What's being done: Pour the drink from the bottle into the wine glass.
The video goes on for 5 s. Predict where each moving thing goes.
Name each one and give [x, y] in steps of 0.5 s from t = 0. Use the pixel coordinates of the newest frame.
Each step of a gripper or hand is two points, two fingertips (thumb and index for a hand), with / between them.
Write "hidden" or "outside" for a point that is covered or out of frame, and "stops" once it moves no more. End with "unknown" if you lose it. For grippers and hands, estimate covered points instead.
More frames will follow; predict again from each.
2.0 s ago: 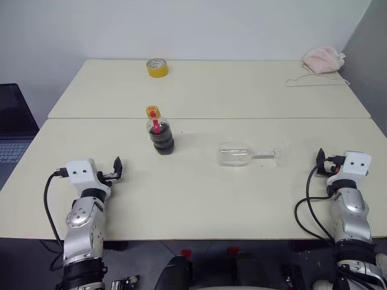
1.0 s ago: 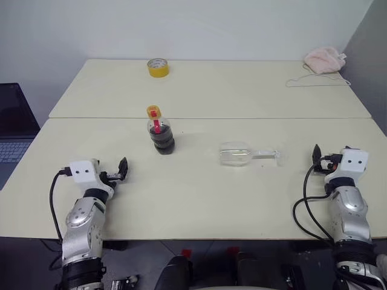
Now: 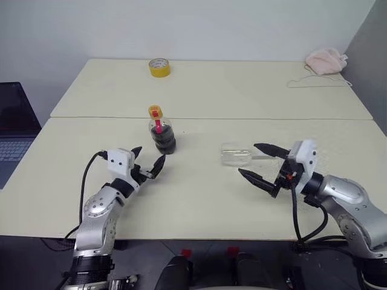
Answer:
plastic bottle of dark drink: [161, 134] [161, 134] [161, 134] [163, 134] [167, 134] [171, 135] [173, 138] [172, 138] [168, 138] [166, 138] [163, 135]
yellow bottle cap: [154, 112] [154, 112] [154, 112] [156, 112] [161, 113] [168, 113] [172, 116] [170, 116] [164, 116] [161, 116] [158, 114]
left gripper: [142, 146]/[166, 154] [148, 139]/[172, 145] [154, 131]/[179, 137] [154, 129]/[179, 133] [159, 130]/[181, 132] [163, 131]/[184, 133] [165, 133]/[185, 136] [164, 134]/[184, 137] [160, 133]/[180, 137] [157, 133]/[177, 138] [154, 131]/[174, 134]
right gripper: [238, 169]/[253, 144] [232, 168]/[247, 143] [227, 167]/[242, 141] [226, 167]/[239, 141] [213, 142]/[232, 116] [175, 127]/[196, 106] [162, 121]/[183, 106] [161, 117]/[175, 106] [156, 118]/[163, 107] [157, 118]/[166, 104] [164, 113]/[185, 95]

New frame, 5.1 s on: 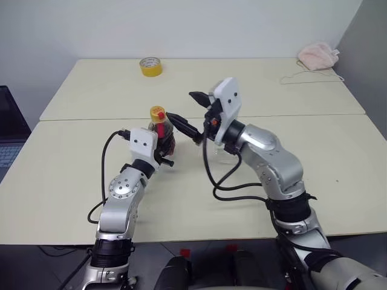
right gripper: [166, 112]/[189, 93] [156, 114]/[182, 97] [148, 121]/[174, 103] [153, 117]/[173, 104] [156, 117]/[168, 108] [160, 122]/[169, 107] [167, 126]/[178, 104] [165, 131]/[181, 104] [152, 120]/[175, 96] [155, 121]/[178, 99] [156, 117]/[178, 96]

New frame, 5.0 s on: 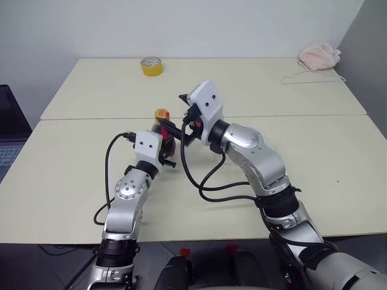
right gripper: [156, 117]/[178, 96] [155, 118]/[177, 95] [155, 120]/[177, 97] [163, 119]/[184, 97] [179, 119]/[200, 99] [154, 125]/[175, 99] [152, 117]/[173, 94] [157, 117]/[178, 95] [161, 119]/[182, 96] [156, 120]/[178, 98] [153, 119]/[176, 98]

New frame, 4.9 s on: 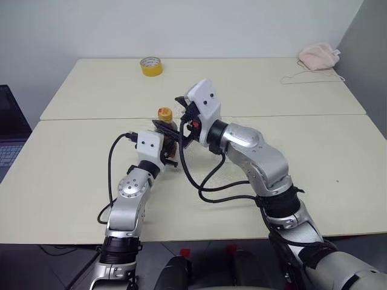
yellow bottle cap: [165, 114] [165, 114] [169, 115] [167, 114] [167, 114] [167, 114] [167, 114] [170, 113] [167, 111] [209, 101] [296, 130]
right gripper: [152, 120]/[175, 98] [157, 114]/[180, 94] [163, 117]/[186, 97] [175, 117]/[197, 99] [163, 116]/[186, 99] [153, 115]/[174, 101] [157, 113]/[166, 106] [159, 112]/[168, 105] [157, 108]/[166, 103] [200, 99]/[210, 92] [288, 126]/[302, 124]

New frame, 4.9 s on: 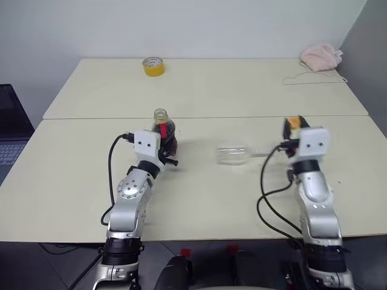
plastic bottle of dark drink: [164, 134] [164, 134] [164, 134] [163, 133] [154, 129] [144, 123] stops
yellow bottle cap: [294, 123] [303, 161] [308, 171] hidden [311, 172] stops
clear wine glass: [244, 153] [244, 153] [244, 153] [245, 154] [244, 143] [241, 128] [240, 114] [237, 103] [235, 94] [234, 86] [235, 81]
left gripper: [154, 132]/[174, 134] [154, 132]/[174, 134] [154, 131]/[174, 134] [154, 131]/[174, 133] [144, 127]/[164, 128] [134, 122]/[154, 122] [132, 118]/[154, 118] [131, 119]/[158, 119] [129, 125]/[158, 126] [129, 135]/[154, 137] [133, 139]/[159, 143]
right gripper: [286, 118]/[300, 116] [296, 155]/[310, 156] [292, 163]/[321, 165] [289, 158]/[319, 158] [255, 144]/[283, 134] [217, 144]/[240, 125] [197, 150]/[217, 128] [193, 151]/[212, 129] [197, 152]/[216, 130] [206, 152]/[225, 132] [216, 152]/[236, 134]

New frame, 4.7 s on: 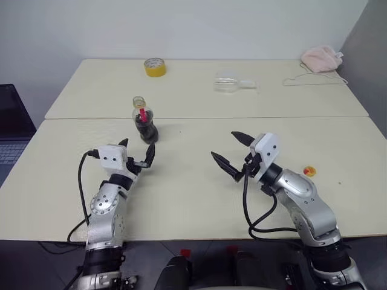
clear wine glass: [235, 83] [235, 80] [236, 78] [237, 77] [237, 77] [237, 79] [238, 89] [239, 104] [241, 119] [243, 134] [242, 137]
left gripper: [128, 138]/[154, 141] [137, 140]/[163, 145] [146, 141]/[172, 148] [148, 141]/[174, 147] [148, 140]/[174, 146] [148, 139]/[174, 146] [148, 139]/[174, 146] [150, 140]/[175, 147] [154, 141]/[178, 149] [157, 142]/[180, 151] [164, 147]/[184, 160]
right gripper: [211, 152]/[231, 132] [219, 152]/[239, 134] [227, 153]/[248, 137] [231, 152]/[251, 137] [231, 151]/[252, 136] [231, 150]/[253, 135] [231, 149]/[253, 134] [235, 151]/[255, 135] [241, 155]/[260, 138] [247, 159]/[265, 140] [252, 151]/[265, 131]
human hand: outside outside outside outside outside [302, 67]/[291, 59] [320, 79]/[315, 74] outside outside outside outside

